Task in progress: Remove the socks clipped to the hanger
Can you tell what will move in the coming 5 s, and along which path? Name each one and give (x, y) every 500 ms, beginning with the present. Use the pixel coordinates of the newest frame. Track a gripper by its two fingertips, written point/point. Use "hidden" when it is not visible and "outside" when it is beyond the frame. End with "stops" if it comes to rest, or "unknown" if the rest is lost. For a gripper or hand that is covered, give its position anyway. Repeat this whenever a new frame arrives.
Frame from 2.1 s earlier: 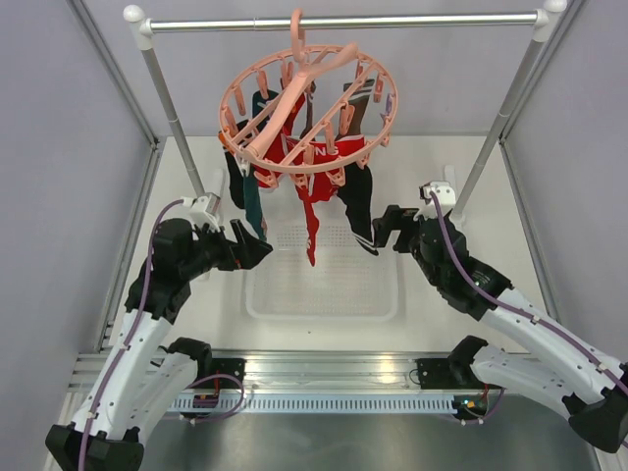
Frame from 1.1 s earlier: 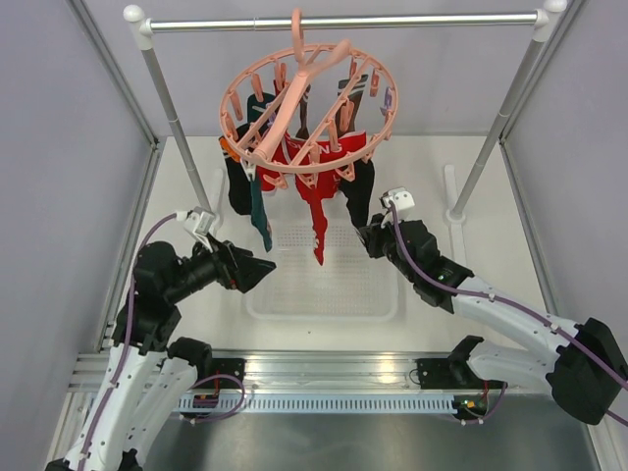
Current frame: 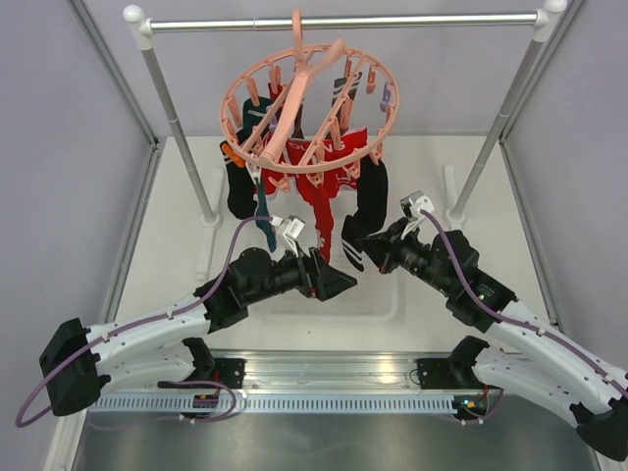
black sock with white stripes: (366, 211) (360, 213) (356, 218) (350, 221) (342, 224) (341, 227) (341, 229) (341, 245) (340, 267) (341, 273) (340, 283)
red Santa sock: (323, 222) (323, 222) (316, 222) (308, 220) (305, 213) (297, 208) (293, 205) (289, 204) (285, 204) (299, 210) (324, 220)
dark green sock: (264, 215) (264, 214) (259, 211) (252, 205) (246, 199) (245, 196) (244, 195) (244, 195) (245, 196) (250, 201) (261, 212)
black sock with white stripes: (240, 186) (242, 187) (239, 184) (242, 175) (261, 156) (276, 145) (276, 144) (277, 144) (280, 143) (266, 157) (242, 183)
robot's left gripper: (338, 272)/(356, 280) (341, 262)/(358, 265) (342, 260)/(353, 261) (346, 262)/(346, 262) (346, 269)/(346, 269) (347, 269)/(347, 269) (350, 270)/(350, 270) (351, 270)/(351, 270) (350, 267)/(350, 267) (338, 267)/(352, 269) (332, 274)/(352, 281)
robot's right gripper: (357, 240)/(357, 240) (348, 250)/(348, 250) (339, 251)/(339, 251) (341, 250)/(356, 239) (355, 215)/(377, 204) (335, 185)/(359, 173) (327, 175)/(356, 164) (334, 162)/(352, 156) (340, 157)/(349, 154) (344, 161)/(358, 156) (355, 174)/(387, 166)

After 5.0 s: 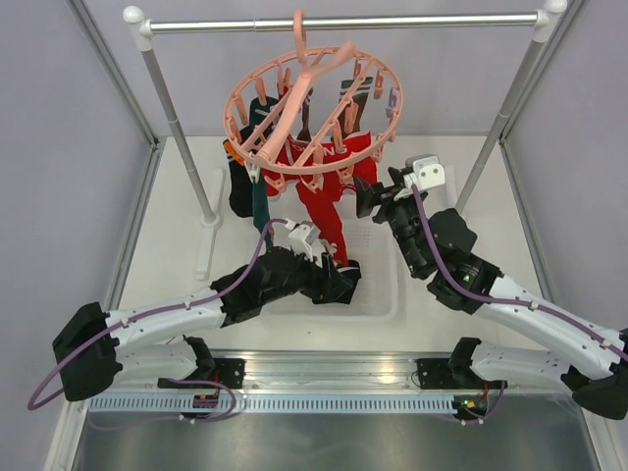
red Santa sock: (326, 221) (338, 212) (353, 200) (363, 199) (362, 206) (358, 212) (351, 215) (348, 217) (351, 219) (354, 219) (357, 218)
dark green sock: (262, 213) (278, 218) (295, 220) (310, 218) (303, 217) (294, 214) (284, 211) stops
black sock with white stripes: (240, 184) (247, 194) (250, 200) (254, 203) (253, 203) (250, 199) (248, 196) (247, 194) (247, 193) (249, 196) (250, 199)
robot's left gripper: (331, 274)/(351, 282) (316, 277)/(337, 285) (311, 276)/(333, 284) (311, 277)/(334, 285) (318, 270)/(341, 279) (331, 253)/(352, 260) (344, 251)/(350, 253) (354, 248)/(354, 248) (358, 251)/(358, 251) stops
robot's right gripper: (355, 175)/(388, 167) (350, 213)/(379, 197) (345, 214)/(374, 198) (345, 221)/(365, 209) (351, 221)/(351, 221) (343, 232)/(343, 232) (338, 241)/(338, 241) (349, 229)/(368, 214) (352, 200)/(375, 181) (333, 182)/(359, 162) (345, 162)/(355, 156)

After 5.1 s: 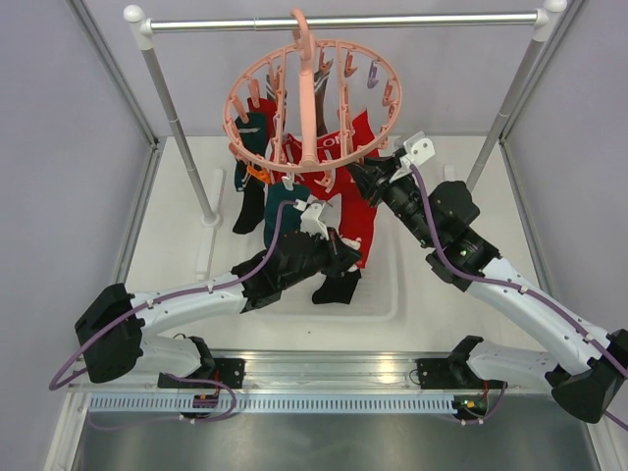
red Santa sock: (357, 218) (334, 270) (330, 262) (325, 271) stops
dark green sock: (283, 213) (279, 213) (292, 215) (316, 219) (307, 215) (293, 217) (286, 219) (312, 210) (330, 210) (327, 220) (322, 227)
black sock with white stripes: (250, 199) (250, 200) (252, 202) (255, 204) (252, 204) (249, 198) (247, 193) (243, 187) (255, 193) (257, 209) (252, 218)
robot's left gripper: (360, 254)/(360, 254) (355, 254)/(355, 254) (333, 257)/(354, 261) (333, 277)/(354, 288) (317, 295)/(334, 307) (293, 291)/(305, 296) (278, 283)/(296, 290) (281, 279)/(305, 287) (303, 272)/(328, 281) (316, 256)/(341, 269) (325, 252)/(344, 262)
robot's right gripper: (349, 159)/(354, 156) (350, 158)/(357, 154) (353, 158)/(363, 153) (347, 172)/(377, 157) (329, 233)/(349, 213) (296, 250)/(315, 230) (286, 231)/(288, 229) (322, 217)/(322, 217) (350, 216)/(350, 216) (334, 235)/(334, 235) (327, 236)/(327, 236)

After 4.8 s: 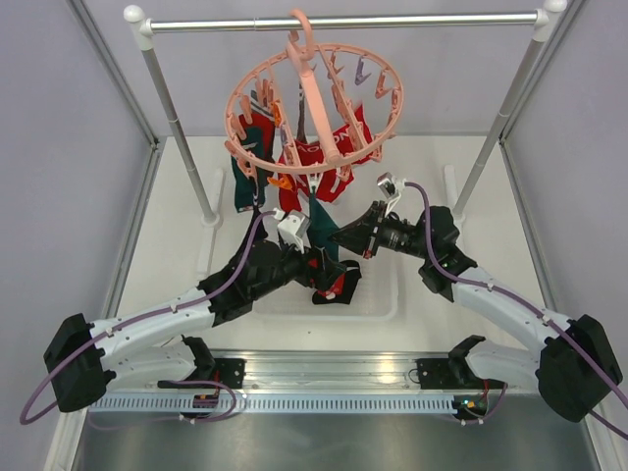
dark green sock: (323, 228) (321, 223) (322, 217) (334, 213) (340, 214) (341, 217) (343, 218) (344, 221) (346, 235) (344, 259) (344, 258)
black sock with white stripes: (253, 221) (249, 209) (248, 195) (260, 197) (261, 200) stops
robot's left gripper: (320, 253)/(345, 266) (337, 256)/(337, 256) (344, 257)/(344, 257) (352, 253)/(352, 253) (350, 254)/(350, 254) (352, 257)/(352, 257) (353, 260)/(353, 260) (352, 261)/(352, 261) (350, 262)/(350, 262) (339, 260)/(360, 267) (325, 263)/(345, 272)
robot's right gripper: (328, 236)/(328, 236) (327, 238)/(329, 235) (325, 234)/(340, 217) (310, 214)/(331, 193) (312, 200)/(339, 179) (318, 200)/(345, 177) (307, 189)/(335, 166) (309, 177)/(333, 160) (320, 167)/(326, 163) stops

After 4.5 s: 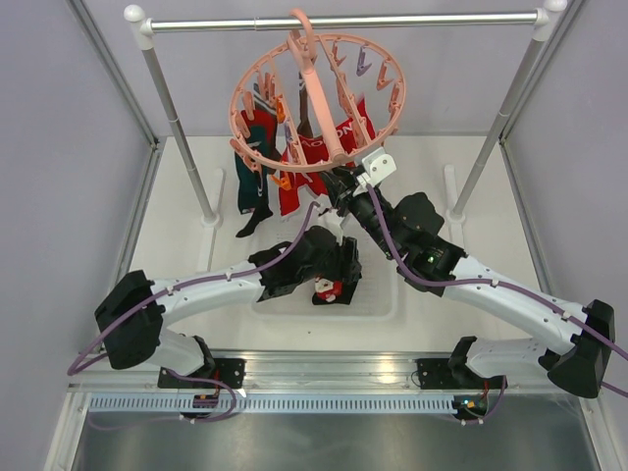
pink round clip hanger: (317, 102) (318, 100) (318, 97) (313, 94) (305, 94) (301, 94) stops
black sock with white stripes: (259, 204) (261, 204) (264, 203) (270, 202) (281, 204) (299, 210) (312, 214) (323, 215) (324, 214) (326, 215) (339, 211)
robot's left gripper: (340, 260)/(359, 267) (327, 262)/(348, 271) (275, 252)/(297, 257) (242, 225)/(260, 223) (255, 198)/(271, 195) (268, 177)/(282, 177) (287, 174)/(301, 176) (294, 172)/(308, 174) (298, 171)/(311, 174) (297, 172)/(315, 175) (292, 201)/(320, 209)
robot's right gripper: (320, 166)/(326, 163) (321, 167)/(326, 164) (331, 161)/(337, 159) (344, 153)/(350, 151) (358, 142)/(364, 140) (358, 134)/(371, 129) (347, 154)/(373, 142) (342, 198)/(363, 182) (309, 226)/(328, 212) (315, 217)/(315, 217) (336, 210)/(336, 210)

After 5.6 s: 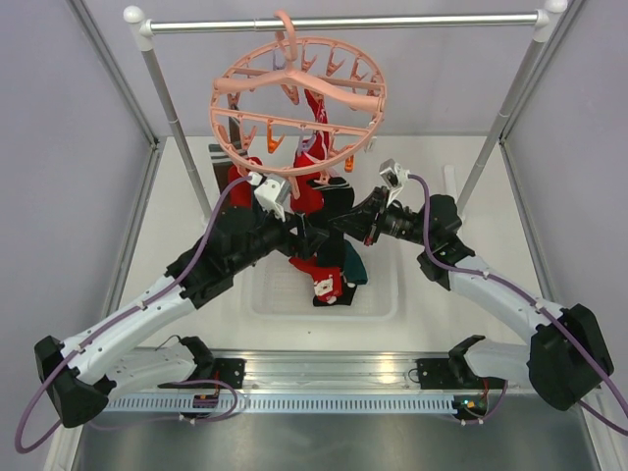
black sock with white stripes: (334, 220) (332, 222) (330, 223) (330, 227) (329, 227) (328, 225) (326, 225) (325, 224) (324, 223) (323, 238) (321, 268)
robot's left gripper: (304, 219)/(328, 231) (324, 228)/(325, 228) (326, 233)/(326, 233) (326, 234)/(326, 234) (325, 233)/(325, 233) (323, 231)/(323, 231) (321, 233)/(321, 233) (320, 235)/(320, 235) (320, 236)/(320, 236) (314, 240)/(314, 240) (302, 255)/(302, 255)
robot's right gripper: (329, 220)/(329, 220) (328, 226)/(329, 224) (346, 220)/(359, 200) (318, 198)/(335, 174) (308, 187)/(327, 165) (304, 185)/(323, 163) (304, 181)/(321, 161) (306, 176)/(318, 162) (309, 169)/(315, 163) (313, 165)/(319, 159) (315, 164)/(322, 158)

